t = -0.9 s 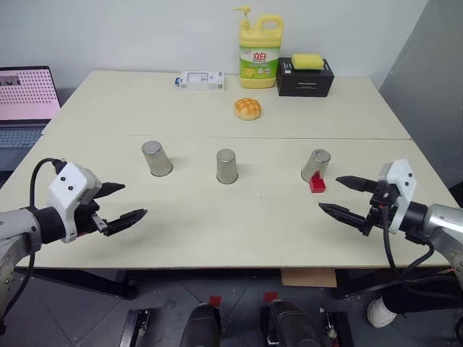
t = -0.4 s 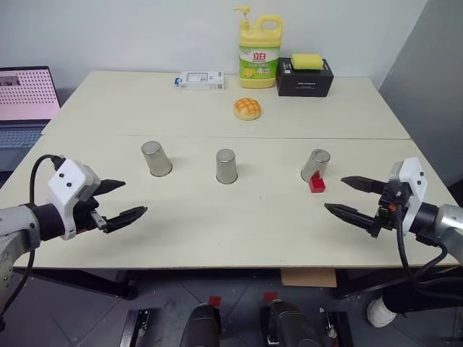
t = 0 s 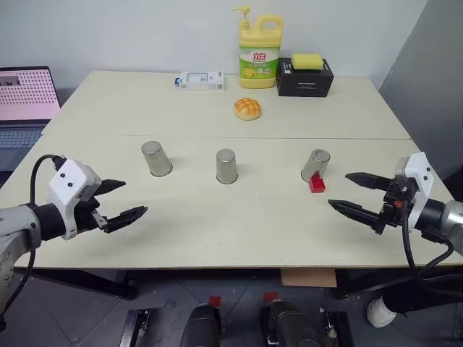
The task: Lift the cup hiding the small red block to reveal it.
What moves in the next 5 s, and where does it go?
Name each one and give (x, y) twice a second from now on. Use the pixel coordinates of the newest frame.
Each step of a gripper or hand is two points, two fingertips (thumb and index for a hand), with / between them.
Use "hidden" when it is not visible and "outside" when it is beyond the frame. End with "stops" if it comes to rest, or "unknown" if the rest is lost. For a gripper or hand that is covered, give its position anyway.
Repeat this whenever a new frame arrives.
small red block: (317, 185) (317, 185) (317, 185) hidden hidden hidden hidden hidden hidden hidden (219, 166)
steel cup: (315, 166) (315, 166) (314, 158) (321, 179) (303, 157) (250, 155) (219, 160) (219, 160) (219, 160) (214, 156) (191, 147)
steel cup: (226, 166) (226, 166) (226, 166) (226, 166) (226, 166) (265, 165) (291, 163) stops
left gripper: (126, 183)/(148, 207) (130, 182)/(151, 207) (130, 183)/(152, 208) (135, 181)/(155, 207) (136, 181)/(156, 207) (137, 181)/(157, 207) (158, 164)/(179, 187) (194, 149)/(214, 166) (212, 150)/(232, 161) (208, 145)/(226, 153) (184, 137)/(204, 142)
right gripper: (345, 176)/(328, 201) (345, 176)/(328, 201) (347, 175)/(329, 200) (352, 184)/(334, 208) (353, 190)/(336, 214) (348, 192)/(332, 217) (315, 181)/(301, 210) (294, 182)/(282, 212) (290, 184)/(277, 214) stops
hand on the right: outside (402, 147)/(387, 145) (327, 160)/(310, 142) (337, 177)/(305, 180) (313, 162)/(289, 161) (263, 162)/(234, 147) (342, 132)/(320, 122) (435, 151)/(429, 147) outside outside outside
hand on the left: outside outside outside outside (219, 158)/(202, 157) (253, 153)/(239, 151) outside outside outside outside outside

